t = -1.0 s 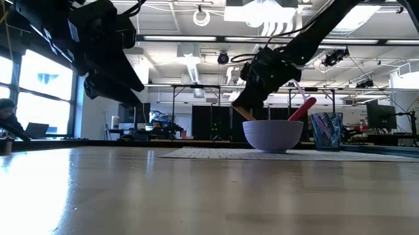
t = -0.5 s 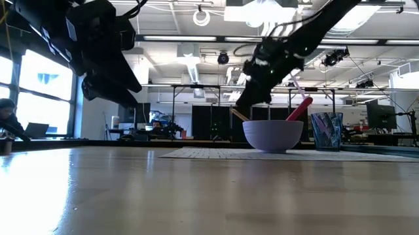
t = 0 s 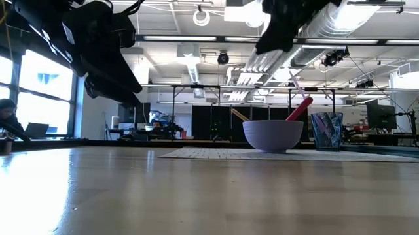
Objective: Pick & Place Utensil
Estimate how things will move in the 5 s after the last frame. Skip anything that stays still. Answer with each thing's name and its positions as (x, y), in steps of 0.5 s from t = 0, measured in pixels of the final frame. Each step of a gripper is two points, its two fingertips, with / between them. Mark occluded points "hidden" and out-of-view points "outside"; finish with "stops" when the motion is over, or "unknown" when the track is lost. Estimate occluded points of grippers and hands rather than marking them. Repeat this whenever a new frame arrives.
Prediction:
robot's left gripper: (140, 104)/(142, 92) (141, 104)/(143, 92) (150, 93)/(157, 84) (144, 71)/(146, 62) (118, 55)/(109, 41) (111, 54)/(101, 40) (107, 65)/(95, 53) (106, 73)/(95, 62) (107, 74)/(99, 65) stops
robot's right gripper: (254, 52)/(255, 57) (252, 14)/(251, 21) (284, 16)/(279, 23) (291, 9)/(291, 9) (272, 28)/(272, 28) (268, 26)/(268, 26) (306, 41)/(306, 41) (321, 54)/(321, 54) (312, 70)/(312, 70) (325, 50)/(324, 50) (323, 55)/(322, 56)

